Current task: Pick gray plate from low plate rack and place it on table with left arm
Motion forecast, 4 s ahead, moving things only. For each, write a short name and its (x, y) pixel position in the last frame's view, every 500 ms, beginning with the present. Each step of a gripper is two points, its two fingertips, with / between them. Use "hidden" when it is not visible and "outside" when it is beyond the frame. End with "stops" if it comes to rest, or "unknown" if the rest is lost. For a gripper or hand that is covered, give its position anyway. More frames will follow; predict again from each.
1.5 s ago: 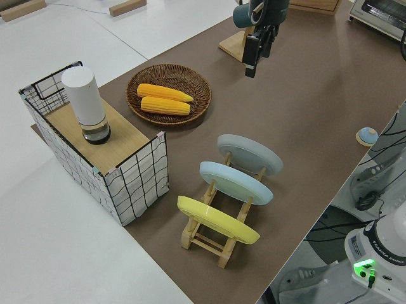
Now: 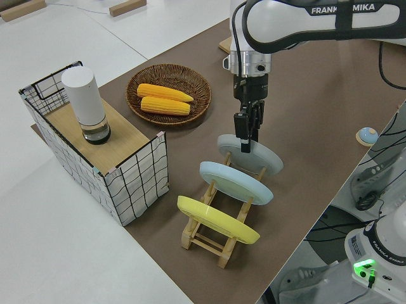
gray plate: (250, 155) (253, 149) (256, 144) (262, 133) (272, 111) (278, 112) (282, 121) (282, 125) (281, 128)
robot gripper: (246, 151)/(253, 143) (250, 144)/(255, 137) (254, 138)/(258, 131) (260, 128)/(263, 122) (270, 111)/(272, 106) (276, 116)/(278, 111) (281, 128)/(283, 122) (282, 134)/(286, 123) (282, 138)/(289, 120)

